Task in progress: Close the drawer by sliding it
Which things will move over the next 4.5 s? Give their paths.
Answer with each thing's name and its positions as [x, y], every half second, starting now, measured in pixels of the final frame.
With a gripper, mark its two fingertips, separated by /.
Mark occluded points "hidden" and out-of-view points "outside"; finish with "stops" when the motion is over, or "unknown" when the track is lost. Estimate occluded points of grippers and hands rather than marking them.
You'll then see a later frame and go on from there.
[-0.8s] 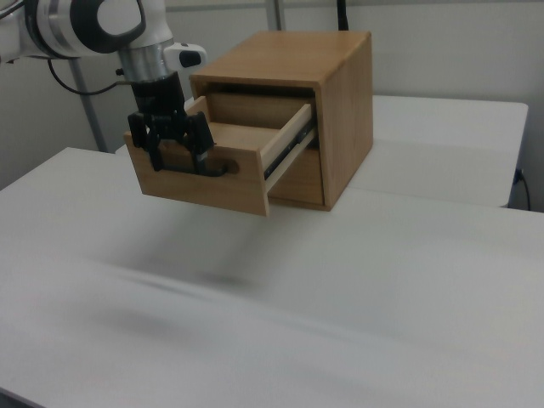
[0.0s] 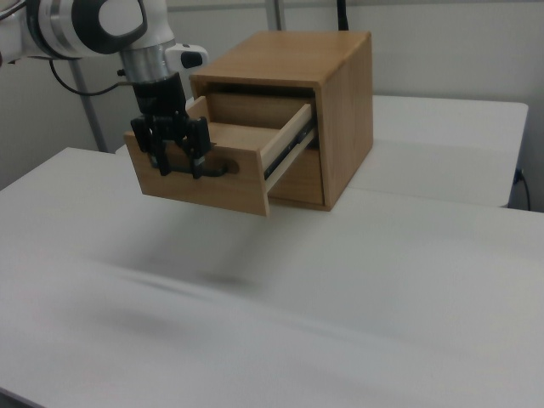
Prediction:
wooden drawer with black handle: [223, 156] [223, 155] [224, 154] [233, 144] [243, 133] [250, 125] [257, 118] stops
black robot gripper: [165, 173]/[196, 177] [171, 177]/[190, 179] [176, 180]/[183, 181] [193, 164]/[197, 164] [210, 145]/[215, 145] [221, 136]/[224, 136] [231, 126]/[234, 126] [223, 128]/[230, 130] [204, 136]/[217, 142] [190, 143]/[207, 150]

